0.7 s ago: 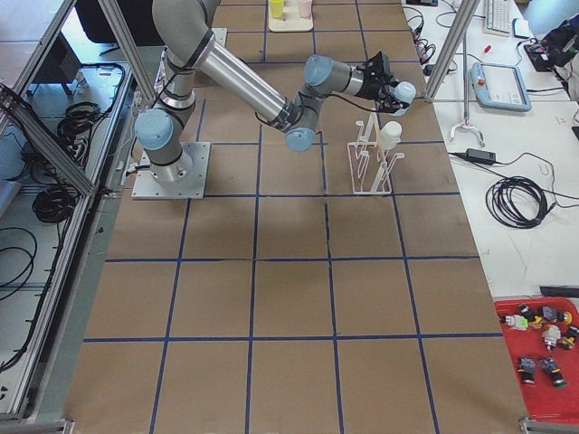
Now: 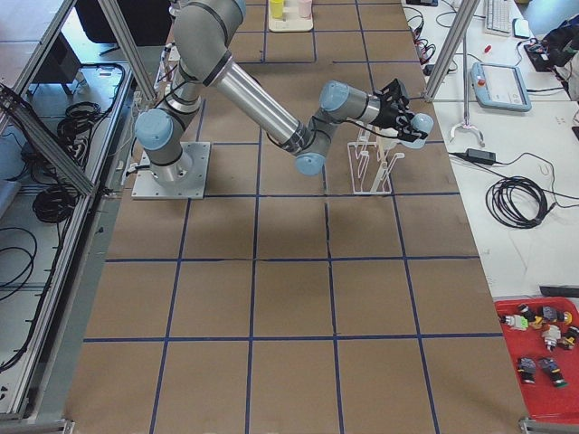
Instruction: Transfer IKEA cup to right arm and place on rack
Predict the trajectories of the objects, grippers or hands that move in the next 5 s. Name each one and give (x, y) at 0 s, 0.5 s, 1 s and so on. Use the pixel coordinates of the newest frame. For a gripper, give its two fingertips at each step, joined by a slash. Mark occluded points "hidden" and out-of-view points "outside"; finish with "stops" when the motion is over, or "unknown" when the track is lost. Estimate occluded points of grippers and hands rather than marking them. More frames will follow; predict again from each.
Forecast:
light blue cup: (418, 130) (416, 141) (412, 145) (406, 147) (402, 152) (398, 159) (395, 163) stops
robot's right gripper: (422, 121)/(427, 136) (421, 133)/(426, 148) (414, 137)/(418, 152) (408, 138)/(413, 153) (406, 136)/(411, 156) (410, 129)/(415, 149) (407, 103)/(414, 124) (381, 74)/(389, 94) (350, 67)/(357, 88) (322, 67)/(325, 87) (313, 62)/(314, 80)

